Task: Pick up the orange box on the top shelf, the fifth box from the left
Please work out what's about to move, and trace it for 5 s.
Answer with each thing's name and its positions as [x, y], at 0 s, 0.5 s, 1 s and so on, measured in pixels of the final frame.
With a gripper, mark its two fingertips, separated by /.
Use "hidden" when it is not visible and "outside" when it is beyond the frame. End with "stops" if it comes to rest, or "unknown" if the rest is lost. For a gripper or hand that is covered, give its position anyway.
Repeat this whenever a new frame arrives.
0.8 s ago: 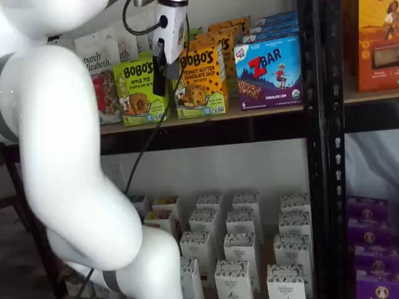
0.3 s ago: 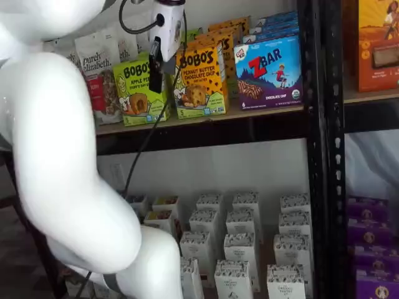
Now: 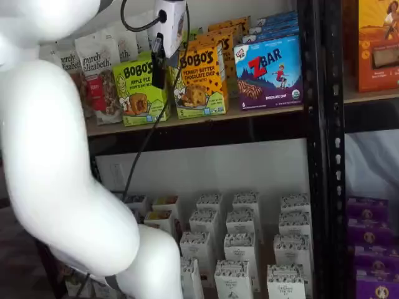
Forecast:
gripper: [160, 85]/[173, 67] [171, 70]/[183, 46] [184, 52]/[194, 26] [184, 47]/[194, 27] [182, 42]/[192, 23] [174, 29]/[185, 11] [183, 26]/[191, 1] [187, 32]/[195, 11] [193, 42]/[201, 23] [198, 53]/[206, 36] [202, 63]/[209, 47]

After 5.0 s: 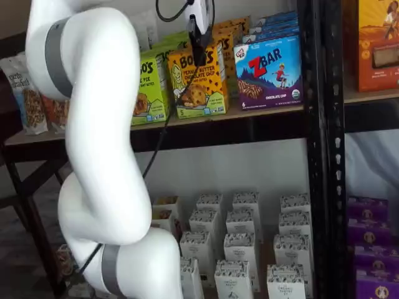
orange Bobo's peanut butter box: [198, 81] [198, 81] [198, 81] [198, 81] [198, 81] [198, 81] [197, 81] [196, 81] [193, 78] [183, 73] [170, 72]
gripper: [202, 63]/[209, 47] [203, 71]/[210, 55] [203, 72]/[210, 57] [204, 73]/[210, 60] [204, 74]/[209, 62] [204, 72]/[209, 61] [203, 72]/[208, 63] [204, 72]/[207, 65] [200, 68]/[203, 62] [191, 64]/[195, 57] [174, 60]/[179, 52]

